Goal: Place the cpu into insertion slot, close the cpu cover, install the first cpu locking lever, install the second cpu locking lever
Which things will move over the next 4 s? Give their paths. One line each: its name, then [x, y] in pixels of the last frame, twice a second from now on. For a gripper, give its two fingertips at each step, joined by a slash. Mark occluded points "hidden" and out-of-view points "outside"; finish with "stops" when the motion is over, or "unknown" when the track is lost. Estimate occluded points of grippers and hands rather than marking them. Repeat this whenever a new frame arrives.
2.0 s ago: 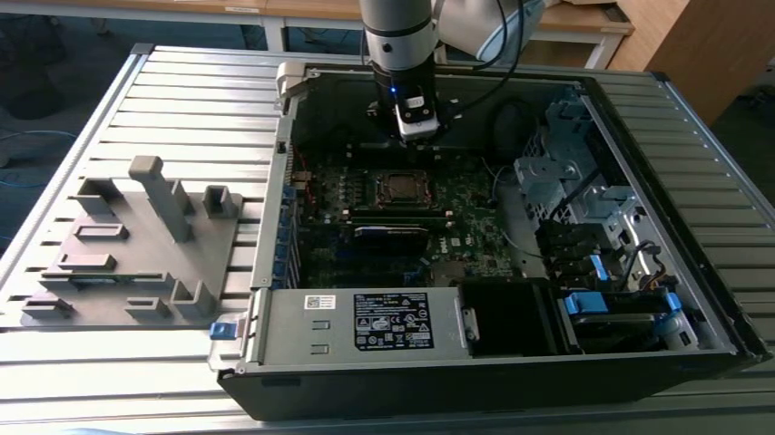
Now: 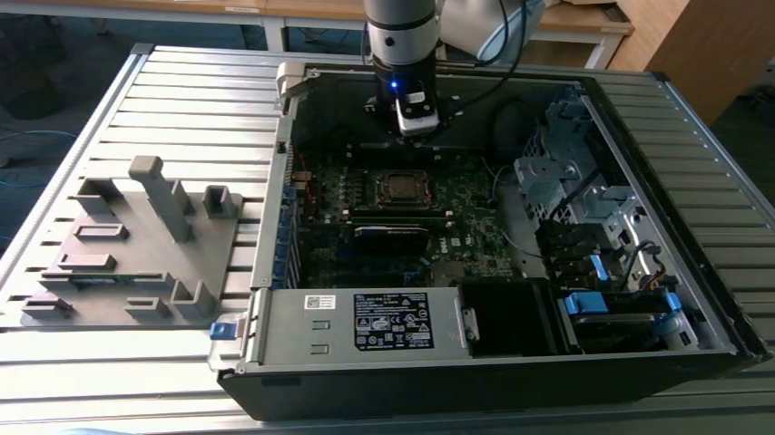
gripper: [413, 156]/[412, 156] [404, 157]/[404, 157] [396, 158]/[395, 158] stops

